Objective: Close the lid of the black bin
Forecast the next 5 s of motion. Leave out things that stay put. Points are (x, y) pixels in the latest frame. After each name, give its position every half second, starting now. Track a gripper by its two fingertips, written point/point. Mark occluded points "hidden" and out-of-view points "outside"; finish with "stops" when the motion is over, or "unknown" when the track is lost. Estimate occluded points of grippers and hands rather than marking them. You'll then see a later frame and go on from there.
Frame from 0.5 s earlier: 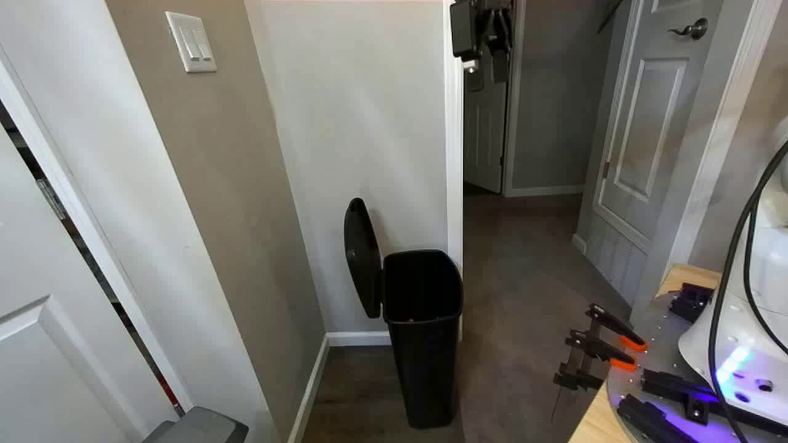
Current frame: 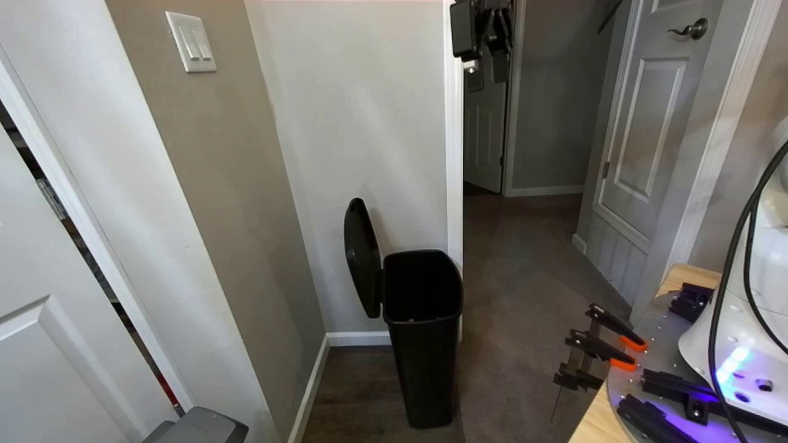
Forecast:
robot gripper: (475, 89)/(500, 80) (436, 123)/(462, 113) (398, 158)/(425, 146) (381, 150)/(412, 139) (372, 148)/(405, 137) (371, 148)/(404, 137) (368, 155)/(401, 144) (363, 168)/(395, 157) (356, 179)/(388, 168) (349, 189)/(381, 179) (343, 199)/(375, 190)

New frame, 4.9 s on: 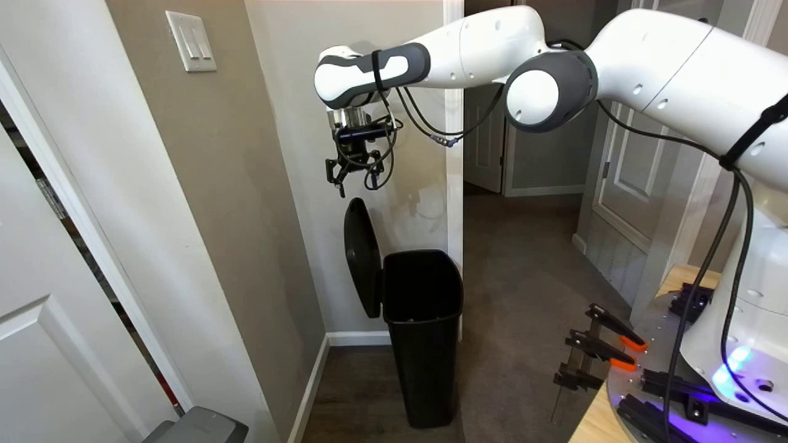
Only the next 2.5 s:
black bin lid: (363, 257) (363, 257) (363, 257) (365, 257) (374, 256) (380, 256)
robot gripper: (343, 197)/(376, 187) (342, 205)/(374, 198) (340, 214)/(372, 208) (343, 220)/(374, 216) (363, 219)/(392, 213) (377, 218)/(404, 212)

